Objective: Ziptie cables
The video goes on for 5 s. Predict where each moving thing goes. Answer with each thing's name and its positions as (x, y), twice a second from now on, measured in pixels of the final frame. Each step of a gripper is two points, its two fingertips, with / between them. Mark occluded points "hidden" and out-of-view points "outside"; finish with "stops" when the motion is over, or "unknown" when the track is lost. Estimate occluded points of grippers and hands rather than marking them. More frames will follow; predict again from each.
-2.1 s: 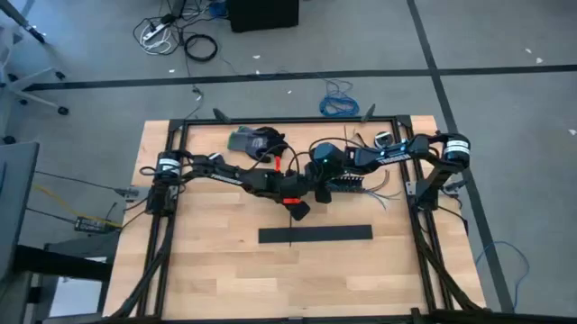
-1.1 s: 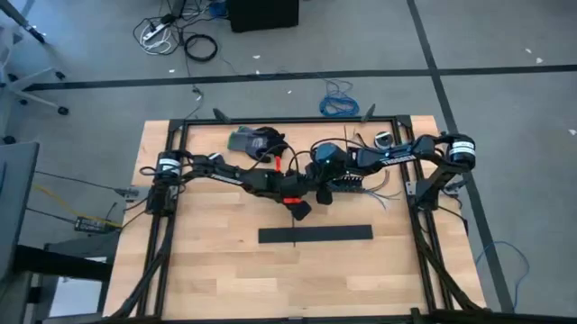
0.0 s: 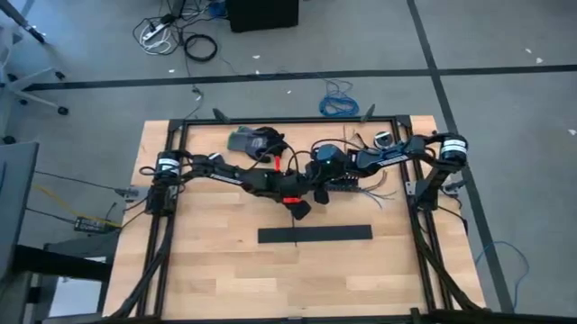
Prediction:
black zip tie: (294, 217) (293, 217) (291, 215) (289, 213) (288, 207) (289, 206) (289, 206) (290, 206) (293, 207) (297, 209) (300, 212)
right gripper: (307, 187)/(306, 183) (308, 187)/(307, 183) (309, 186)/(308, 182) (310, 185)/(309, 182) (313, 185)/(312, 182) (314, 185)/(313, 182) (315, 185)/(314, 182) (315, 185)/(314, 180) (316, 181)/(315, 174) (317, 177)/(315, 168) (316, 174)/(314, 165)

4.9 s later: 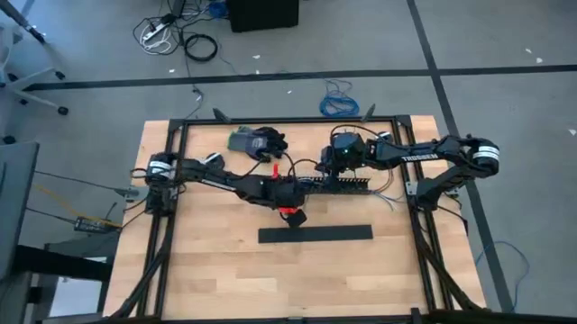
black slotted cable duct: (316, 186) (316, 186) (315, 187) (314, 187) (314, 187) (314, 188) (313, 192) (313, 193) (313, 193) stops
bundle of coloured wires: (345, 187) (345, 187) (344, 188) (343, 188) (343, 188) (343, 189) (343, 193) (343, 193) (342, 194) stops
black zip tie: (300, 211) (301, 218) (302, 222) (303, 224) (304, 224) (307, 225) (307, 229) (307, 230) (307, 232) (308, 234) (308, 237)
left gripper: (306, 198)/(307, 184) (282, 201)/(285, 190) (268, 204)/(271, 195) (260, 207)/(262, 200) (260, 207)/(262, 200) (260, 207)/(262, 200) (260, 209)/(262, 202) (259, 211)/(262, 204) stops
right gripper: (317, 173)/(316, 164) (311, 177)/(310, 171) (307, 181)/(306, 176) (304, 184)/(303, 179) (302, 184)/(301, 179) (305, 190)/(304, 185) (301, 193)/(300, 188) (298, 193)/(297, 188) (295, 194)/(294, 189) (292, 196)/(291, 191) (288, 198)/(288, 193)

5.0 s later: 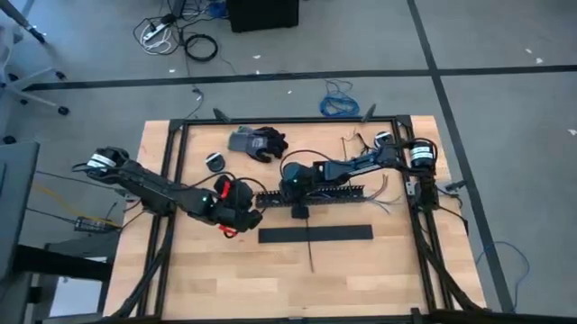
black slotted cable duct: (309, 196) (308, 197) (308, 197) (308, 197) (308, 197) (302, 200) (296, 205) (288, 208) (279, 210) (270, 212) (268, 212)
bundle of coloured wires: (339, 197) (338, 197) (338, 197) (338, 197) (337, 197) (332, 199) (326, 202) (319, 204) (310, 206) (302, 208) (300, 208)
black zip tie: (308, 237) (310, 237) (310, 237) (310, 237) (310, 237) (306, 240) (301, 243) (294, 247) (284, 249) (275, 251) (273, 251)
black zip tie: (346, 167) (346, 165) (346, 165) (346, 165) (345, 165) (339, 166) (331, 169) (322, 171) (311, 172) (300, 173) (298, 173)
left gripper: (258, 214)/(261, 207) (256, 216)/(259, 209) (249, 225)/(252, 216) (254, 225)/(256, 215) (259, 212)/(260, 199) (257, 213)/(257, 202) (252, 217)/(253, 210) (246, 221)/(246, 217) (237, 225)/(236, 221) (227, 230)/(225, 225) (227, 230)/(224, 224)
right gripper: (288, 198)/(288, 193) (288, 197)/(287, 190) (315, 198)/(313, 189) (339, 224)/(337, 214) (332, 231)/(329, 219) (332, 232)/(329, 220) (334, 232)/(331, 219) (333, 233)/(330, 220) (327, 238)/(325, 225) (321, 242)/(319, 229) (318, 246)/(315, 230)

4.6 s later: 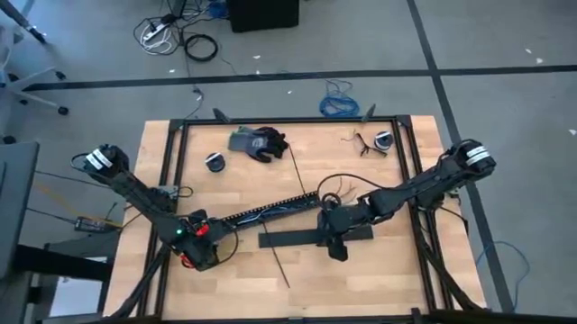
flat black duct cover: (316, 237) (316, 237) (316, 237) (316, 237) (316, 237) (315, 237) (315, 238) (316, 239) (317, 241) (325, 225) (329, 191)
black zip tie: (273, 251) (273, 251) (273, 251) (273, 251) (273, 251) (273, 251) (273, 251) (273, 250) (273, 249) (272, 233) (274, 247)
left gripper: (225, 230)/(223, 226) (227, 230)/(224, 224) (230, 229)/(225, 221) (234, 226)/(230, 218) (240, 223)/(236, 215) stops
right gripper: (320, 243)/(318, 229) (317, 247)/(315, 230) (312, 248)/(310, 229) (309, 245)/(307, 227) (309, 243)/(307, 226) (308, 245)/(307, 229) (309, 246)/(307, 230) (312, 247)/(310, 232) (314, 249)/(313, 234) (323, 233)/(323, 217) (325, 199)/(326, 183)

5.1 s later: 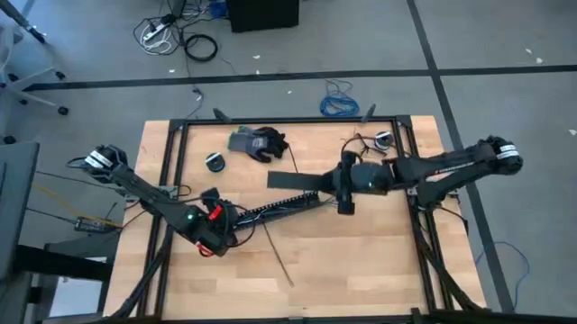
black slotted cable duct: (268, 212) (268, 212) (268, 212) (267, 211) (265, 211) (254, 220) (245, 228) stops
flat black duct cover: (330, 184) (334, 192) (336, 192) (338, 189) (340, 188) (341, 198) (340, 207) stops
bundle of coloured wires: (300, 208) (300, 208) (300, 208) (299, 206) (297, 207) (287, 216) (279, 226) stops
black zip tie: (275, 251) (273, 252) (273, 252) (272, 250) (270, 253) (258, 266) (248, 276) stops
black zip tie: (298, 173) (298, 173) (298, 173) (299, 171) (297, 172) (289, 182) (283, 190) stops
left gripper: (241, 222)/(237, 214) (246, 227)/(243, 214) (269, 218)/(268, 205) (273, 215)/(272, 206) (272, 215)/(271, 208) (263, 223)/(263, 216) (256, 230)/(257, 223) (258, 233)/(260, 225) (266, 234)/(268, 222) (274, 233)/(276, 220) (277, 232)/(279, 219)
right gripper: (325, 192)/(326, 176) (334, 200)/(332, 184) (334, 200)/(333, 184) (335, 198)/(333, 182) (338, 196)/(336, 181) (339, 206)/(336, 191) (338, 215)/(335, 200) stops

